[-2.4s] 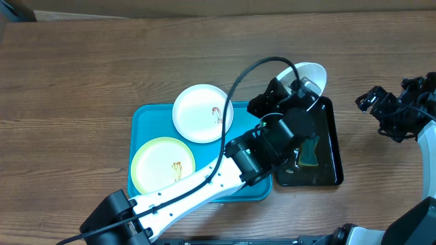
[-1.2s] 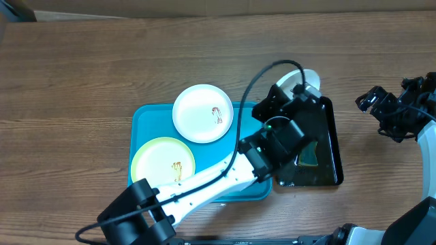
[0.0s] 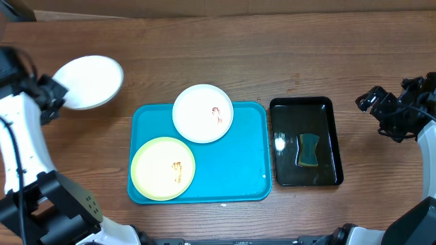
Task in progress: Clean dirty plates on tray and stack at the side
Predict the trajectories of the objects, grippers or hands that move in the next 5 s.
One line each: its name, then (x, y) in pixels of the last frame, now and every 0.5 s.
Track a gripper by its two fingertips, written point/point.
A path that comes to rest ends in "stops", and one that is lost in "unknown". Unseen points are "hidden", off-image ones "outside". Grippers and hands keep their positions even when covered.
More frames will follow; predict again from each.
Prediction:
white plate: (87, 82) (82, 116) (86, 116) stops
pale pink plate: (202, 114) (202, 114) (202, 114) (202, 114) (202, 114) (207, 115) (215, 121) (227, 136) (231, 137) (230, 136) (230, 131)
robot's left gripper: (59, 102)/(59, 102) (58, 135)/(59, 134) (74, 135)/(84, 120) (145, 117)/(164, 108) (169, 117)/(189, 113) (172, 122)/(180, 121) (187, 131)/(189, 131) (199, 141)/(202, 140) (199, 140)/(202, 140) (200, 131)/(205, 130) (200, 130)/(201, 130)

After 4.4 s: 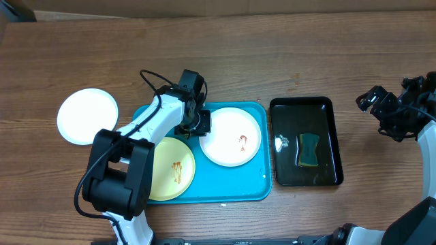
pale pink plate: (230, 137) (230, 131) (228, 132) (225, 131) (225, 131) (225, 131) stops
green and yellow sponge: (309, 150) (309, 150) (309, 150) (309, 150) hidden hidden hidden (310, 157) (310, 159) (309, 160) (309, 156)
robot's left gripper: (200, 133)/(205, 132) (200, 129)/(201, 129) (197, 133)/(197, 133) (195, 133)/(195, 133) (195, 133)/(195, 133) (195, 133)/(195, 133) (195, 133)/(195, 133) (192, 132)/(194, 131) (191, 132)/(194, 131) (189, 132)/(194, 131) (185, 132)/(199, 130)
robot's right gripper: (359, 101)/(381, 124) (359, 100)/(381, 124) (338, 117)/(355, 137) (303, 149)/(331, 160) (305, 156)/(321, 164) (298, 151)/(322, 158) (297, 142)/(320, 148) (301, 145)/(323, 150) (308, 161)/(316, 163) (301, 153)/(318, 157) (312, 160)/(312, 160)

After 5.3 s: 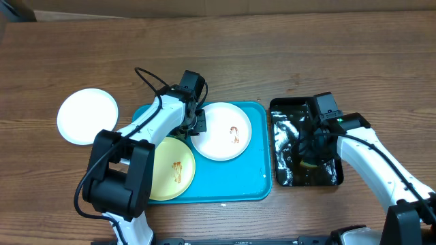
green and yellow sponge: (309, 153) (309, 155) (307, 150) (284, 123) (247, 112) hidden (231, 121) stops
robot's left gripper: (191, 131)/(193, 131) (189, 133)/(202, 131) (196, 132)/(196, 132) stops
robot's right gripper: (312, 152)/(312, 152) (311, 154)/(311, 154) (310, 151)/(310, 151) (296, 140)/(296, 140) (246, 113)/(246, 113) (241, 116)/(241, 116) (232, 122)/(249, 110) (236, 122)/(244, 118) (240, 124)/(241, 123) (241, 127)/(241, 127) (240, 127)/(240, 127)

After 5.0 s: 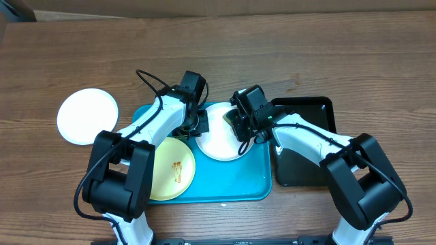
green and yellow sponge: (233, 122) (231, 120) (233, 123) (237, 131) (231, 125) (227, 113) (222, 123) (218, 133) (223, 127) (230, 118) (262, 128)
robot's right gripper: (240, 127)/(240, 127) (227, 127)/(227, 127) (239, 124)/(239, 124) (242, 135)/(242, 135) (230, 132)/(230, 132) (227, 119)/(227, 119) (218, 128)/(218, 128) (219, 134)/(219, 134) (233, 130)/(233, 130) (234, 119)/(234, 119) (294, 130)/(294, 130)

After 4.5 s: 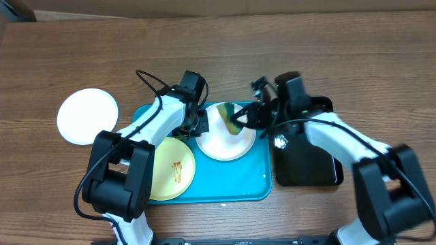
pale pink plate: (225, 131) (223, 129) (220, 127) (229, 125) (254, 121) (274, 119) (287, 120) (300, 123) (305, 123) (306, 120) (262, 101)
green and yellow sponge: (230, 118) (262, 128) (295, 137) (314, 143) (313, 142) (313, 142) hidden hidden hidden hidden (313, 142)
robot's left gripper: (196, 133)/(196, 133) (196, 133)/(196, 133) (191, 120)/(191, 120) (189, 120)/(189, 120) (216, 109)/(216, 109) (243, 109)/(243, 109) (274, 111)/(274, 111) (284, 117)/(284, 117) (286, 116)/(286, 116) (292, 115)/(292, 115) (244, 89)/(244, 89)
robot's right gripper: (234, 119)/(234, 119) (294, 130)/(294, 130) (315, 144)/(320, 146) (305, 128)/(335, 139) (335, 108)/(366, 123) (346, 109)/(377, 125) stops

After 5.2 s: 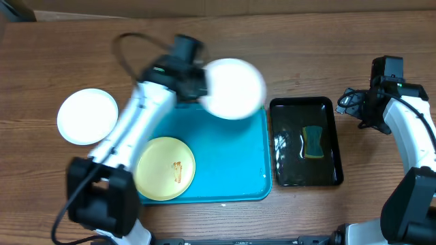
pale pink plate: (232, 88) (108, 95) (78, 110) (76, 111) (88, 116) stops
yellow-green plate: (163, 169) (163, 169) (163, 169) (163, 169) (163, 169) (163, 169) (163, 169) (163, 169) (163, 169) (179, 157) (200, 142)
robot's left gripper: (193, 88)/(194, 88) (85, 114)/(85, 114) (55, 132)/(55, 132) (54, 133)/(54, 133) (59, 137)/(72, 112) (103, 140)/(129, 120) (128, 173)/(155, 160) (122, 171)/(136, 162) (131, 183)/(141, 175) (151, 178)/(158, 173) (179, 158)/(189, 154)

